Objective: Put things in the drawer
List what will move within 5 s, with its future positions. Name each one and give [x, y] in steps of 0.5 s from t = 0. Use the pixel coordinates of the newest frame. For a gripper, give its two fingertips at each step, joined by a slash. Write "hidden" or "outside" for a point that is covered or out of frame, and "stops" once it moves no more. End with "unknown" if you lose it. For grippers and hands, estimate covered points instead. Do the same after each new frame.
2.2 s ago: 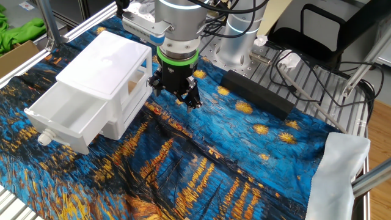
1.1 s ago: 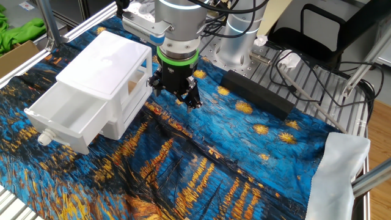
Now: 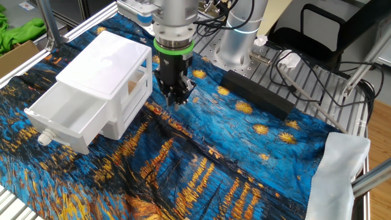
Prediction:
gripper: [176, 108]/[171, 105] [175, 109]/[175, 109] [182, 114]/[182, 114] [185, 125]/[185, 125] [189, 137]/[189, 137] [192, 147]/[192, 147] stops

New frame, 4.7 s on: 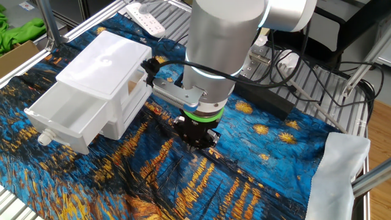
gripper: [192, 148]/[192, 148] [192, 148]/[192, 148] [196, 151]/[196, 151] [201, 159]/[201, 159] [204, 171]/[204, 171] [204, 187]/[204, 187] [203, 201]/[203, 201] [198, 211]/[198, 211] outside/[194, 216] outside outside

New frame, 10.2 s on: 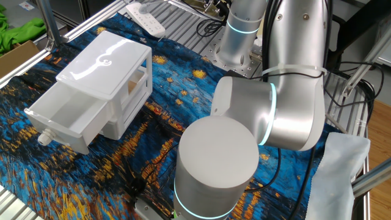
wooden block: hidden hidden hidden hidden [178, 218] [171, 204] [162, 193] [157, 186] [158, 183] [156, 188] [156, 186]
gripper: outside outside outside outside outside/[171, 210] [183, 205]/[161, 194] [174, 189]/[151, 180] [169, 186]/[146, 177] [170, 184]/[147, 175] [169, 187]/[146, 176] [169, 187]/[148, 173]

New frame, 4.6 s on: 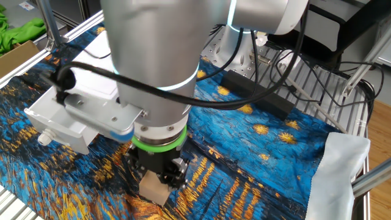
wooden block: [156, 188] [156, 186] [156, 184] [155, 184] [155, 185] [156, 185] [156, 184] [149, 178] [133, 163] [119, 151] [106, 141]
gripper: [169, 186]/[147, 174] [168, 188]/[147, 174] [168, 187]/[148, 172] [168, 187]/[148, 171] [168, 186]/[147, 171] [168, 188]/[146, 174] [169, 185]/[147, 172] [159, 179]/[136, 166] [142, 163]/[119, 151] [124, 150]/[100, 139] [110, 137]/[86, 127]

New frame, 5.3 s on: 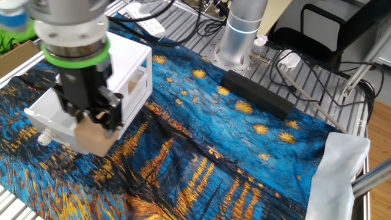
wooden block: [97, 135] [86, 132] [77, 130] [78, 130] [78, 130] [73, 128] [64, 124] [56, 121] [56, 96] [71, 73] [60, 81]
gripper: [103, 135]/[78, 124] [90, 128]/[65, 118] [85, 128]/[61, 119] [85, 129]/[63, 117] [83, 131]/[64, 116] [83, 131]/[65, 115] [88, 123]/[68, 109] [60, 121]/[38, 109] [60, 99]/[39, 89] [78, 73]/[57, 65] [68, 78]/[46, 71]

